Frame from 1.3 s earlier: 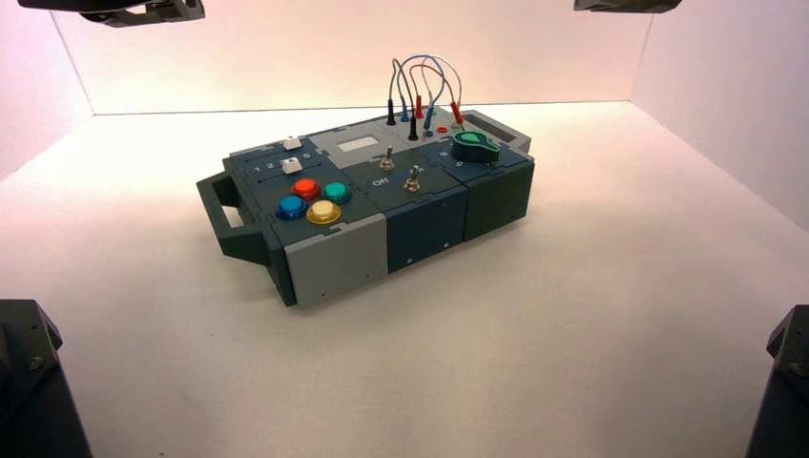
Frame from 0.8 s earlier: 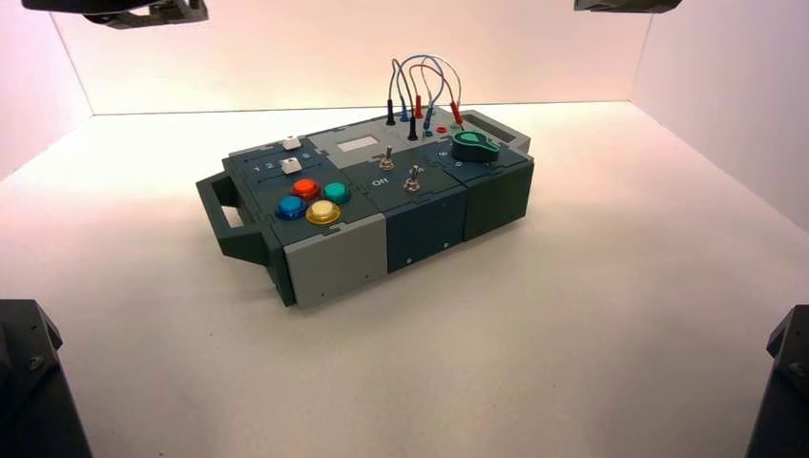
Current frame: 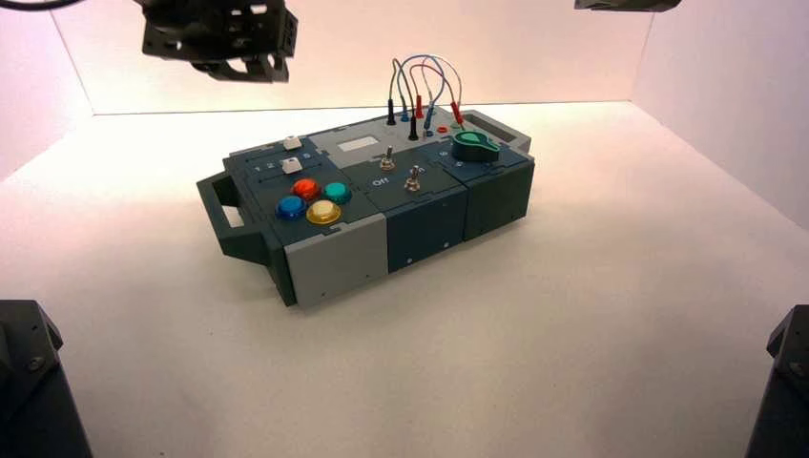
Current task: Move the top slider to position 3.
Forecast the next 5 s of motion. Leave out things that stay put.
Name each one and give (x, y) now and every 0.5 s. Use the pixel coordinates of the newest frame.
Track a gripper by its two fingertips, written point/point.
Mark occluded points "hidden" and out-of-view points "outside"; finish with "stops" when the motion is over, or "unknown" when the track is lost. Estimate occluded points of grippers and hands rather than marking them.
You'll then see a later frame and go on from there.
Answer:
robot's left gripper: (254, 76)/(297, 76) (278, 76)/(279, 76) (287, 91)/(288, 91) (297, 116)/(298, 117) (301, 125)/(302, 125) (305, 135)/(306, 135) (313, 132)/(314, 133) (301, 136)/(302, 137) stops

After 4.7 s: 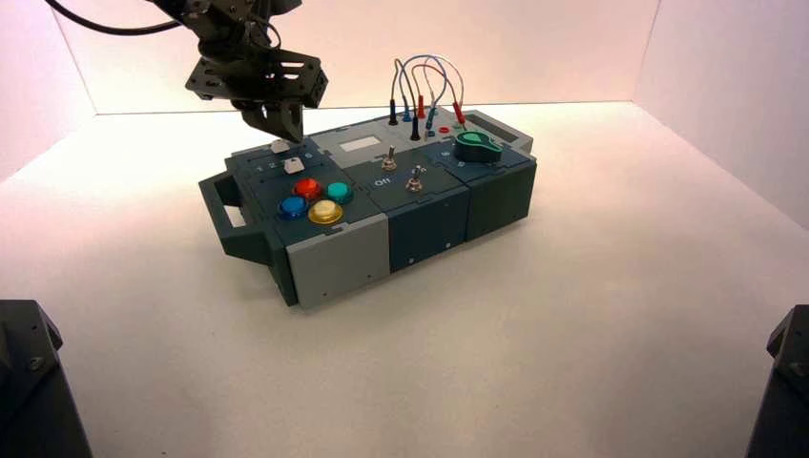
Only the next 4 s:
robot's left gripper: (298, 137)/(299, 137) (296, 136)/(297, 136) (295, 136)/(296, 136) (294, 136)/(295, 136) (291, 137)/(292, 137) (296, 123)/(297, 123) (279, 84)/(280, 84) (211, 53)/(212, 53) (195, 37)/(196, 37)

